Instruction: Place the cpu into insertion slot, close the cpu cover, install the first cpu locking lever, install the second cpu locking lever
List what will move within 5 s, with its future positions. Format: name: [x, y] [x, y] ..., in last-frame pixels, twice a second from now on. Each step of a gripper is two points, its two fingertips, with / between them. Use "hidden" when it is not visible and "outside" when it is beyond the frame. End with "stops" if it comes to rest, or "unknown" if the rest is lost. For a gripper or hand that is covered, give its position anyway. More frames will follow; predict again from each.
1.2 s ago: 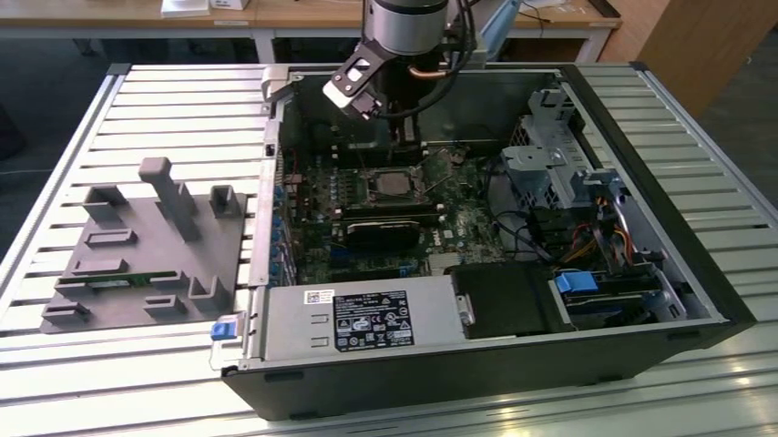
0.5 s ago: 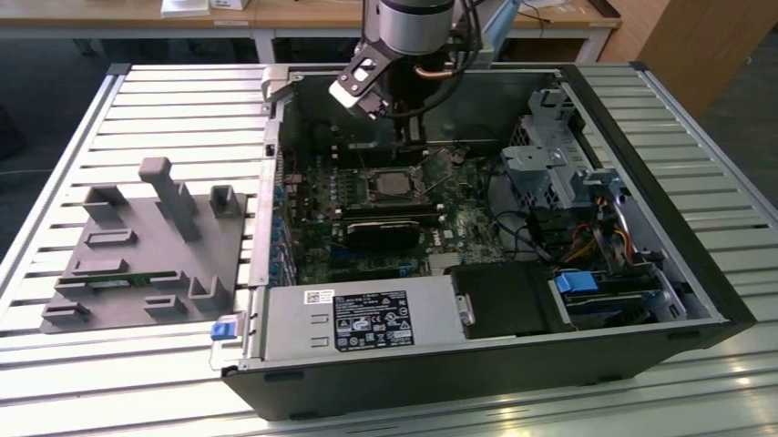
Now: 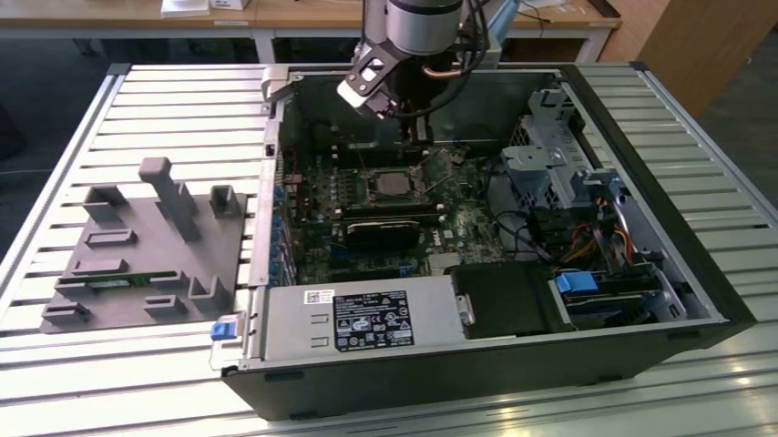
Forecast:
gripper: [411, 159]/[411, 159] [413, 159]/[413, 159] [414, 159]/[414, 159] [416, 159]/[416, 159] [418, 159]/[418, 159] [421, 159]/[421, 158] [426, 158]/[426, 158] [433, 158]/[433, 158] [438, 158]/[438, 158] [442, 158]/[442, 158] [446, 157]/[446, 157]

